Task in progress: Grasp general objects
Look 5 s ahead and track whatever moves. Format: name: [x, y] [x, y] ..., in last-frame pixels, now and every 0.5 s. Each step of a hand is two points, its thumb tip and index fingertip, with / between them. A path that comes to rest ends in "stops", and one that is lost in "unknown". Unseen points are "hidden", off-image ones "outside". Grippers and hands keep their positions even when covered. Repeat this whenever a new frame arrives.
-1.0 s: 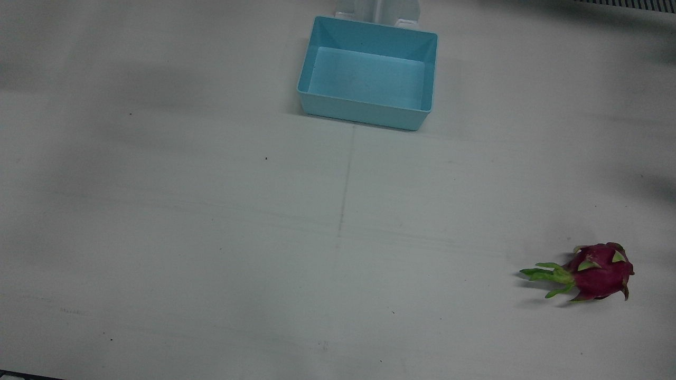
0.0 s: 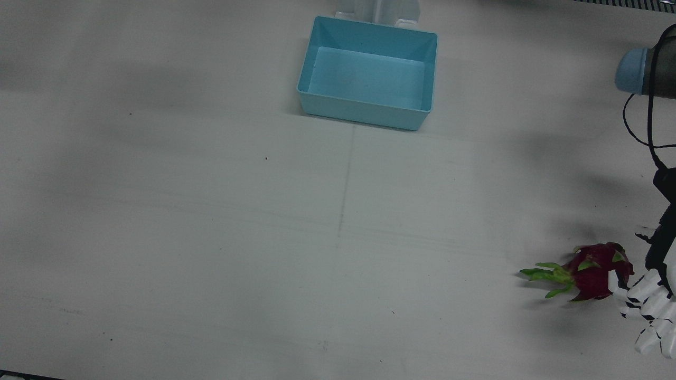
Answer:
red dragon fruit with green leaves: [587, 273] [587, 273] [587, 273] [587, 273] [586, 273] [584, 273] [581, 273] [576, 263] [570, 251] [503, 188] [434, 122]
white five-fingered robot hand: [638, 231]/[613, 273] [617, 241]/[581, 287] [629, 239]/[596, 283] [642, 236]/[611, 279] [631, 236]/[602, 278] [614, 238]/[586, 278] [597, 239]/[570, 278] [589, 236]/[562, 264] [582, 230]/[557, 247] [515, 172]/[488, 184] [446, 111]/[416, 119]

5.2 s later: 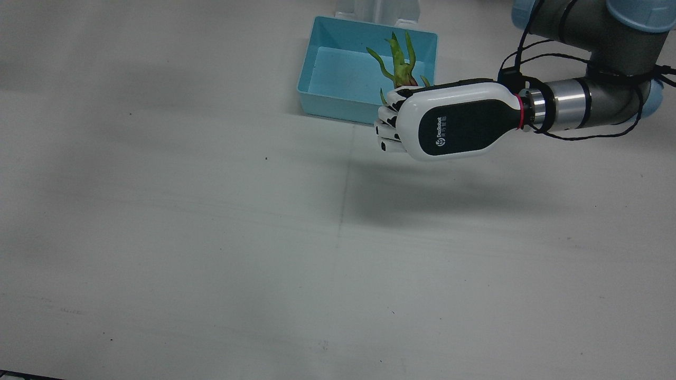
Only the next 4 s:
red dragon fruit with green leaves: [410, 99] [377, 34] [360, 18] [347, 16] [343, 54] [341, 69] stops
white five-fingered robot hand: [421, 90]/[391, 96] [383, 24]/[354, 21] outside outside outside outside outside [584, 228]/[559, 248] [636, 258]/[637, 292]

